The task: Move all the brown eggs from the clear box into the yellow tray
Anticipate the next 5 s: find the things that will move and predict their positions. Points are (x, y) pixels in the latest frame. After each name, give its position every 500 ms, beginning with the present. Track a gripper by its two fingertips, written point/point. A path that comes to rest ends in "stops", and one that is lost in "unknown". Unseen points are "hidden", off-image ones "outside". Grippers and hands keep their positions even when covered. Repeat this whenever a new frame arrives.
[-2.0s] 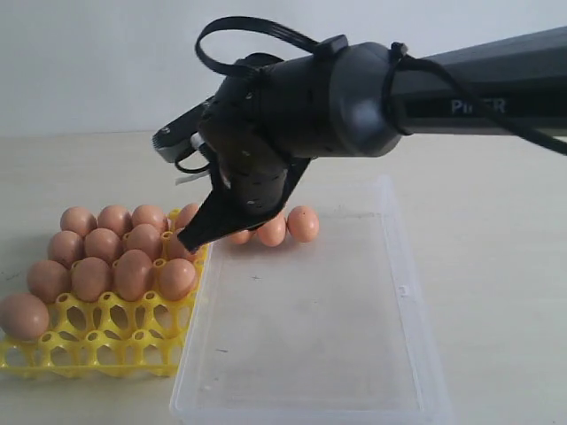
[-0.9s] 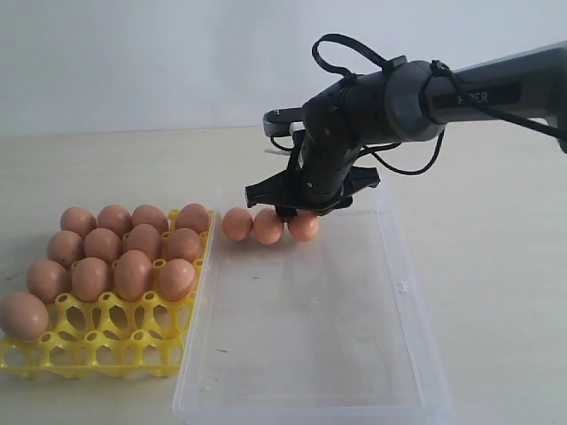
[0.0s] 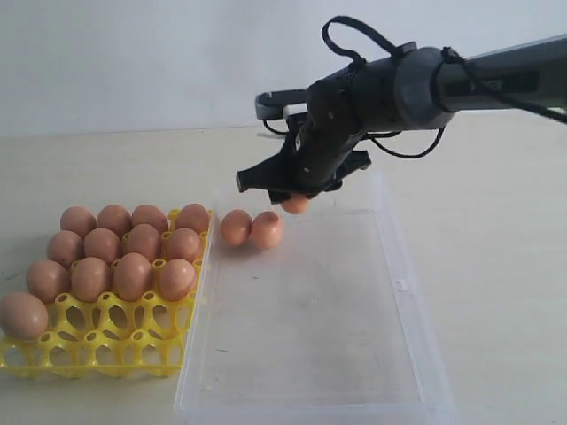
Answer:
brown egg: (295, 198) hidden hidden hidden hidden hidden (75, 317) stops
robot's right gripper: (269, 197)/(303, 191) (81, 216)/(124, 192) outside/(41, 257) outside/(26, 286) outside/(34, 307) (1, 317)/(46, 282) (24, 296)/(68, 266) (18, 300)/(72, 260) (155, 210)/(198, 187) (265, 203)/(304, 204) (251, 215)/(287, 219)

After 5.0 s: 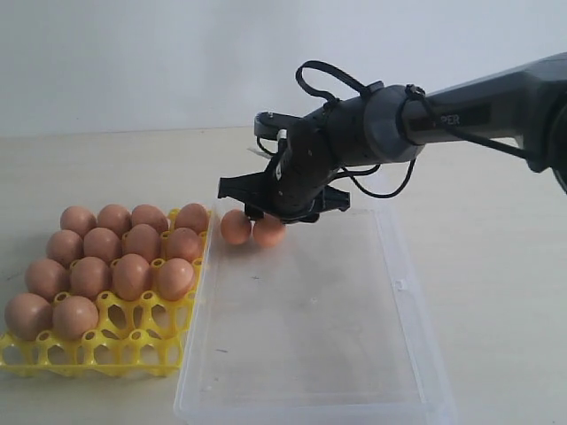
brown egg: (75, 317) (75, 317) (75, 317) (75, 317) (72, 317) (58, 319) stops
brown egg: (268, 230) (251, 254) (250, 264) (249, 273) (242, 278) (230, 285) hidden (82, 242) (82, 283) (86, 304) (94, 311)
brown egg: (236, 227) (236, 227) hidden hidden (231, 227) (222, 229) (224, 228) hidden (224, 228) stops
yellow egg tray: (105, 297) (105, 297) (105, 297) (105, 297) (102, 297) (91, 298) stops
clear plastic box: (310, 303) (310, 303) (310, 303) (310, 303) (306, 303) (289, 305) stops
robot's right gripper: (251, 215)/(287, 219) (276, 217)/(295, 207) (228, 247)/(265, 221) (227, 267)/(264, 241) (224, 295)/(251, 270) (210, 305)/(237, 277) (169, 197)/(207, 177) (55, 275)/(103, 256) (61, 314)/(107, 296) (61, 316)/(113, 297) (90, 262)/(146, 241)

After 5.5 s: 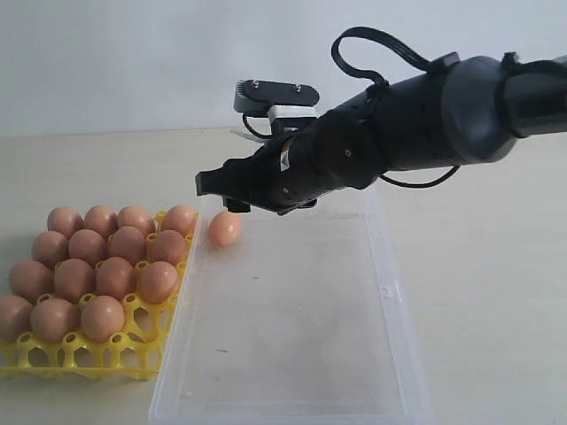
brown egg: (224, 228) (224, 229) (224, 230) hidden hidden hidden hidden (145, 318) stops
robot's right gripper: (224, 198)/(268, 197) (219, 209)/(260, 214) (211, 211)/(251, 216) (212, 226)/(245, 228) (135, 208)/(176, 192) (100, 308)/(143, 285) (105, 306)/(148, 286) (106, 305)/(166, 280) (182, 214)/(182, 214) (346, 162)/(346, 162) outside

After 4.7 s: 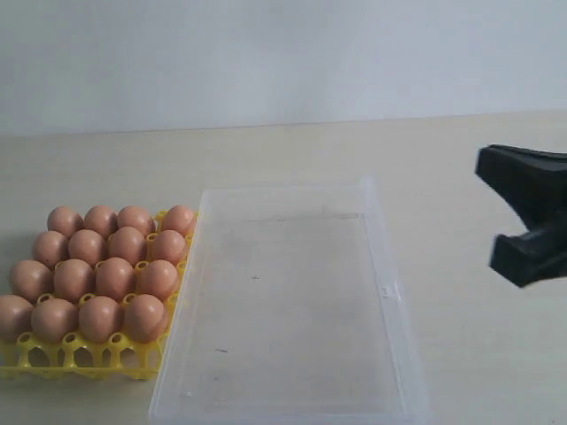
robot's right gripper: (474, 155)/(474, 155) outside outside stops

